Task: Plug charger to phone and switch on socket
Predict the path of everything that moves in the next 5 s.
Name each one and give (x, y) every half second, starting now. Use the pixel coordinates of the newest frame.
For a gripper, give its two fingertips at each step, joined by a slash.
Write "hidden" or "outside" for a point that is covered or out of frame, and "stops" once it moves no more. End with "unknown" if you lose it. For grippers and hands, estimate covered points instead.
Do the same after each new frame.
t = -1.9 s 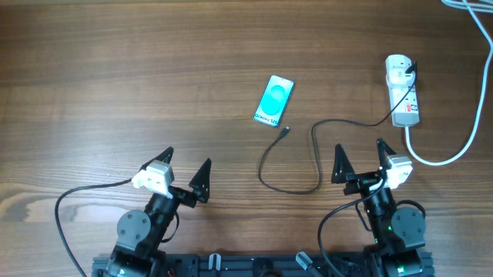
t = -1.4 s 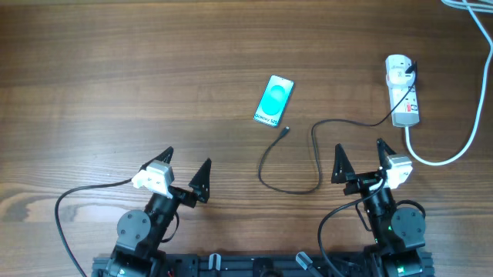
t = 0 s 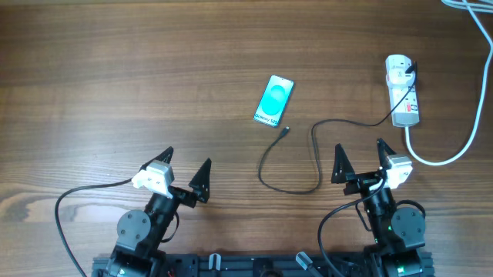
robot's left gripper: (173, 148)/(208, 160) (173, 148)/(208, 160) (172, 148)/(208, 159) (145, 148)/(188, 161) (181, 106)/(224, 103) (235, 101)/(235, 101) (259, 111)/(296, 116) (246, 93)/(282, 95) (261, 99)/(294, 106) (262, 96)/(294, 104) (259, 100)/(289, 108)

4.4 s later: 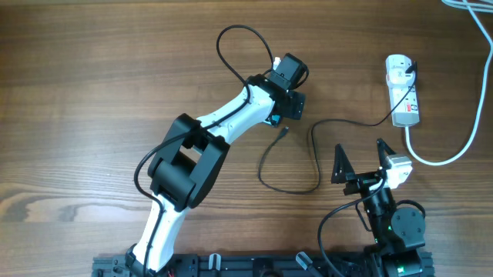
blue-screen smartphone: (274, 101) (274, 101) (262, 102) (224, 107) (216, 107) (214, 106) (226, 109) (226, 109) (229, 110) (238, 117) (238, 118)
robot's left gripper: (263, 98)/(295, 107) (259, 98)/(291, 107) (260, 103)/(286, 110) (215, 115)/(240, 113) (198, 115)/(231, 111) (202, 109)/(234, 105) (215, 114)/(248, 114) (211, 118)/(243, 111) (221, 121)/(250, 122) (226, 130)/(260, 133) (226, 120)/(257, 116)

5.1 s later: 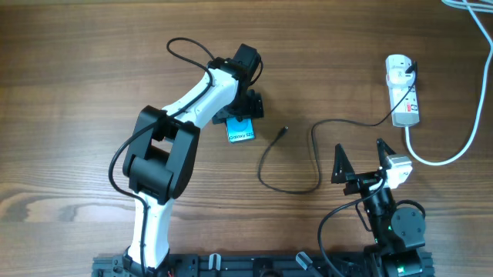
blue-screen smartphone: (238, 118) (240, 119) (238, 119) (238, 119) (237, 119) (238, 118) (240, 117) (248, 121) (251, 123) (251, 123) (251, 119)
robot's left gripper: (227, 120)/(256, 117) (228, 120)/(253, 122) (226, 117)/(259, 121) (223, 113)/(256, 117) (224, 116)/(251, 120) (223, 116)/(244, 113) (233, 120)/(252, 115) (242, 124)/(261, 119) (246, 126)/(265, 122) (246, 126)/(268, 121) (248, 124)/(271, 118)
robot's right gripper: (339, 145)/(377, 140) (339, 145)/(377, 140) (339, 145)/(377, 140) (339, 145)/(377, 140) (332, 148)/(365, 145) (301, 129)/(332, 120) (255, 133)/(268, 132) (245, 133)/(259, 132) (248, 131)/(259, 132) (251, 131)/(255, 132) (250, 128)/(250, 129)

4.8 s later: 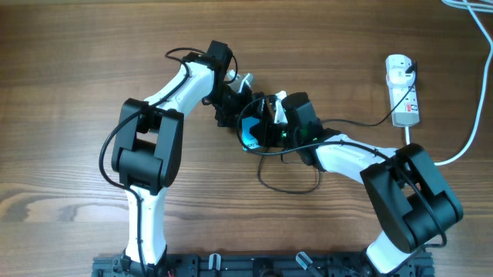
blue-screen smartphone: (252, 123) (250, 112) (248, 101) (248, 98) (248, 100) (250, 105) (238, 116) (226, 123) (218, 114) (216, 109) (206, 105)
robot's left gripper: (245, 126)/(272, 120) (250, 102)/(259, 96) (252, 88)/(253, 87) (252, 91)/(252, 90) (252, 93)/(252, 92) (256, 99)/(256, 99) (223, 111)/(224, 111) (227, 120)/(231, 120) (227, 122)/(227, 122) (223, 108)/(223, 107) (211, 103)/(211, 103)
robot's right gripper: (252, 131)/(253, 131) (250, 111)/(251, 111) (247, 109)/(247, 109) (246, 112)/(246, 113) (244, 112)/(244, 112) (243, 99)/(248, 105) (264, 117)/(284, 128) (269, 113)/(292, 124) (273, 112)/(291, 120) (271, 127)/(305, 135) (261, 138)/(265, 139)

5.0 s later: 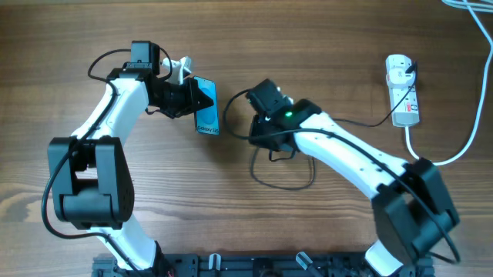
blue-screen smartphone: (206, 105) (205, 106) (205, 106) (205, 106) (205, 106) (205, 106) (205, 106) (205, 106) (205, 106) (214, 97) (201, 93)
black charger cable: (313, 142) (314, 143) (330, 154) (329, 154) (329, 154) (329, 154) (328, 153) (326, 152) (321, 149) (307, 142) (298, 135)
robot's left gripper: (211, 103)/(211, 103) (210, 104)/(210, 103) (210, 104)/(210, 104) (210, 104)/(210, 104) (210, 104)/(210, 104) (210, 104)/(210, 104) (210, 104)/(210, 104) (210, 104)/(210, 104) (210, 104)/(210, 104) (219, 90)/(219, 90) (207, 89)/(207, 89)
robot's right gripper: (261, 138)/(265, 139) (263, 148)/(272, 150) (300, 158)/(314, 161) (300, 155)/(306, 157) (300, 155)/(300, 155) (286, 150)/(304, 154) (281, 149)/(310, 153) (281, 148)/(300, 150) (290, 149)/(291, 149) (240, 143)/(240, 143) (255, 155)/(255, 155)

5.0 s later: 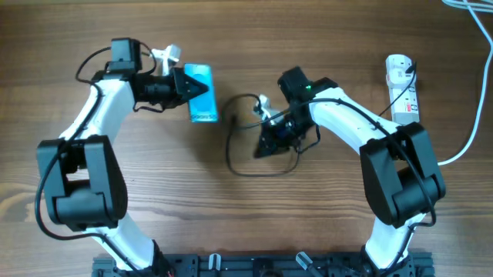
blue-screen smartphone: (201, 93) (177, 101) (177, 101) (177, 101) (177, 101) (177, 101) (177, 101) (177, 100) (178, 95) stops
black charger cable: (298, 135) (298, 135) (298, 135) (306, 143) (308, 145) (311, 148) (314, 151) (314, 151) (298, 150) (283, 138) (283, 138)
robot's left gripper: (207, 89)/(207, 89) (180, 98)/(180, 98) (179, 98)/(180, 98) (179, 98)/(180, 98) (179, 99)/(180, 98) (179, 98)/(180, 98) (179, 98)/(180, 98) (179, 98)/(179, 98) (185, 90)/(185, 90) stops
robot's right gripper: (255, 155)/(255, 155) (232, 126)/(265, 126) (224, 137)/(258, 133) (232, 156)/(262, 148) (249, 155)/(261, 153) (254, 156)/(269, 154) (260, 158)/(268, 157) (258, 158)/(259, 158) (214, 175)/(214, 175) (190, 148)/(191, 147) (190, 145)/(191, 145)

